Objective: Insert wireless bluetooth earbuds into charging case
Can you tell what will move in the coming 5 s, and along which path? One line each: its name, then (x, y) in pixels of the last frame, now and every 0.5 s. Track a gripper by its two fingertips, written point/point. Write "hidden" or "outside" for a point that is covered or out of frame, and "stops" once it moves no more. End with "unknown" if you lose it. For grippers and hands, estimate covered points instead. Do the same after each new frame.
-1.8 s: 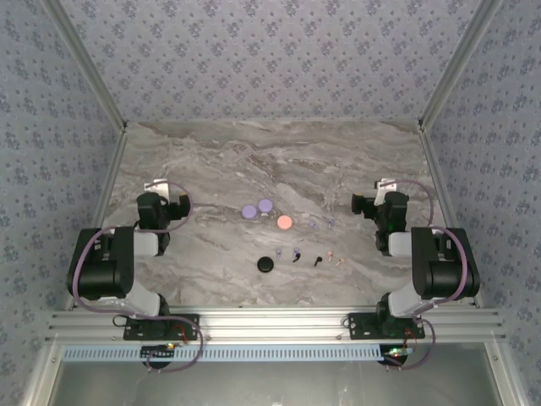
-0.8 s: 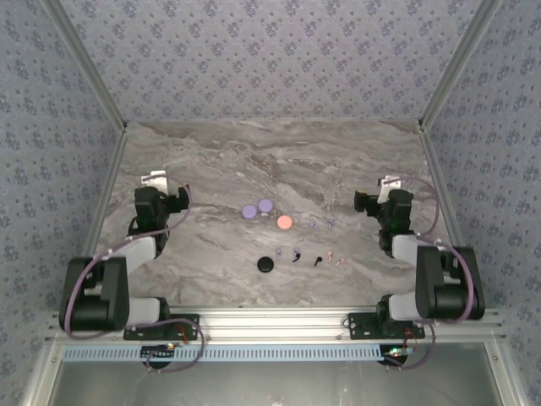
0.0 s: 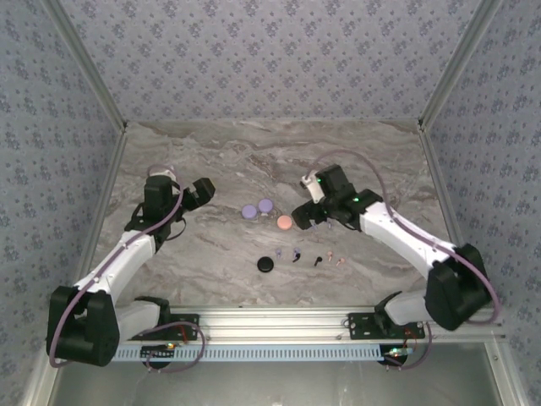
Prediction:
purple round charging case: (265, 206) (265, 206) (265, 206) (265, 206) (265, 206) (265, 206) (265, 206) (267, 202) (274, 192) (280, 185) (284, 182)
robot's left gripper: (187, 195)/(209, 183) (186, 197)/(208, 185) (184, 197)/(207, 185) (182, 199)/(205, 186) (181, 199)/(204, 186) (181, 199)/(204, 186) (181, 200)/(204, 188) (181, 200)/(204, 188) (195, 195)/(215, 185) (256, 185)/(268, 182) (274, 189)/(283, 187)
robot's right gripper: (300, 215)/(325, 199) (273, 218)/(295, 200) (271, 212)/(281, 187) (268, 214)/(264, 188) (264, 217)/(257, 193) (268, 216)/(262, 199) (272, 215)/(267, 199) (270, 213)/(267, 201) (275, 204)/(276, 191) (282, 194)/(287, 181) (282, 191)/(289, 177)

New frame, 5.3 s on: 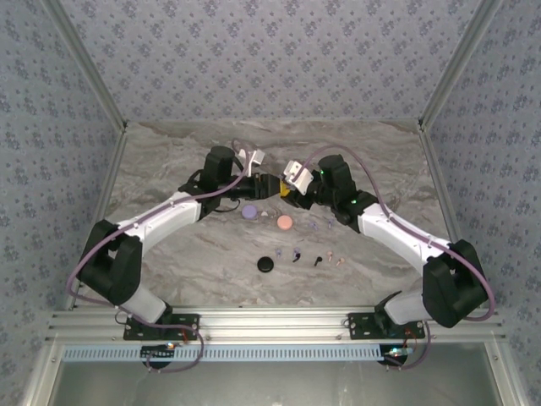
purple round charging case: (284, 183) (284, 183) (284, 183) (286, 192) (288, 206) (285, 206) (283, 205) (280, 204) (273, 200) (269, 199) (269, 199)
robot's left gripper: (279, 188)/(286, 186) (280, 188)/(285, 186) (281, 187)/(284, 186) (274, 186)/(277, 186) (284, 207)/(287, 211) (284, 206)/(286, 209) (285, 207)/(287, 211) (277, 208)/(279, 212) (270, 202)/(273, 206) (266, 203)/(269, 208) (265, 204)/(268, 209)
robot's right gripper: (282, 190)/(289, 177) (282, 191)/(289, 178) (280, 193)/(287, 179) (288, 200)/(307, 175) (293, 207)/(312, 187) (291, 206)/(309, 187) (291, 197)/(310, 179) (310, 198)/(333, 185) (319, 218)/(337, 215) (309, 219)/(323, 214) (307, 224)/(318, 219)

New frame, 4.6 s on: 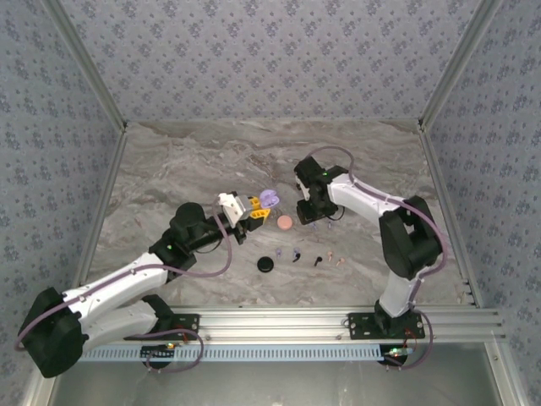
purple round charging case: (269, 199) (268, 199) (268, 200) (268, 200) (270, 201) (274, 201) (277, 201) (281, 201) stops
purple earbud: (314, 225) hidden hidden hidden hidden hidden hidden hidden hidden hidden (284, 203)
robot's left gripper: (266, 203)/(268, 208) (265, 204)/(268, 209) (265, 205)/(268, 210) (265, 205)/(268, 210) (265, 206)/(268, 210) (273, 209)/(275, 213) (280, 205)/(282, 210) stops
robot's right gripper: (307, 219)/(320, 215) (308, 225)/(318, 221) (310, 225)/(316, 223) (310, 227)/(316, 224) (309, 215)/(314, 213) (300, 188)/(304, 186) (280, 198)/(283, 195) (279, 200)/(282, 197) (279, 201)/(283, 198) (278, 205)/(286, 199) (312, 190)/(327, 185)

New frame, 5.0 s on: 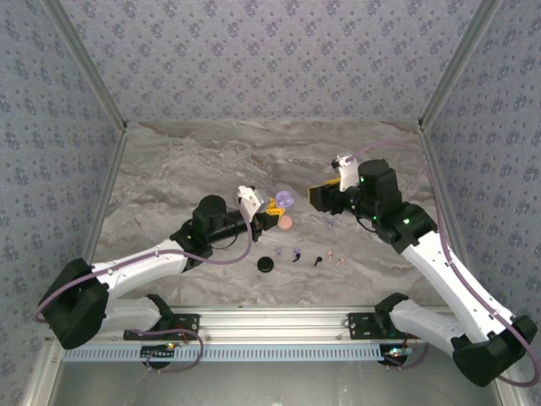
robot's right gripper: (311, 190)/(326, 184) (333, 218)/(350, 218) (330, 223)/(349, 224) (329, 227)/(347, 227) (327, 224)/(342, 223) (325, 223)/(336, 222) (327, 224)/(334, 223) (328, 210)/(334, 209) (313, 195)/(319, 194) (294, 191)/(299, 190) (287, 191)/(292, 190)

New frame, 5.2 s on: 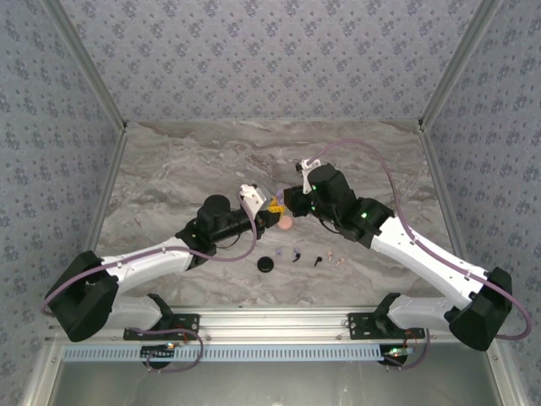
robot's right gripper: (287, 192)/(292, 191) (287, 195)/(292, 193) (285, 187)/(302, 183) (298, 188)/(312, 185) (293, 192)/(305, 189) (287, 194)/(298, 191) stops

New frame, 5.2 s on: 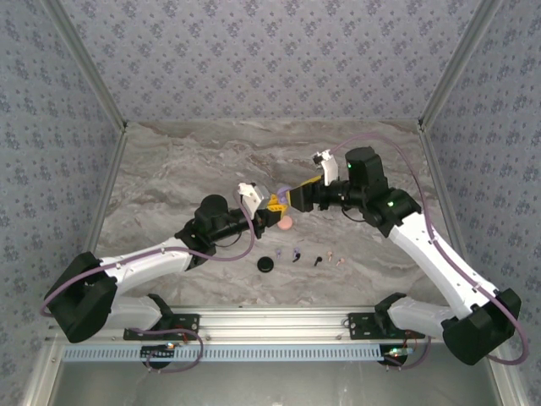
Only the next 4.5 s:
purple round charging case: (285, 195) (285, 198) hidden (289, 201) (272, 177) (279, 182) (278, 189) (276, 190) (276, 190) hidden
robot's left gripper: (284, 201)/(286, 205) (285, 202)/(288, 206) (288, 202)/(290, 207) (285, 202)/(287, 206) (270, 179)/(273, 181) (278, 184)/(281, 185) (277, 190)/(280, 190) (260, 188)/(272, 188) (213, 185)/(229, 183) (200, 195)/(214, 189)
robot's right gripper: (287, 194)/(302, 187) (276, 197)/(288, 190) (283, 200)/(293, 192) (296, 190)/(314, 183) (342, 192)/(365, 198) (345, 199)/(368, 208) (344, 202)/(367, 212) (317, 199)/(343, 195) (278, 213)/(293, 187) (255, 222)/(258, 195)

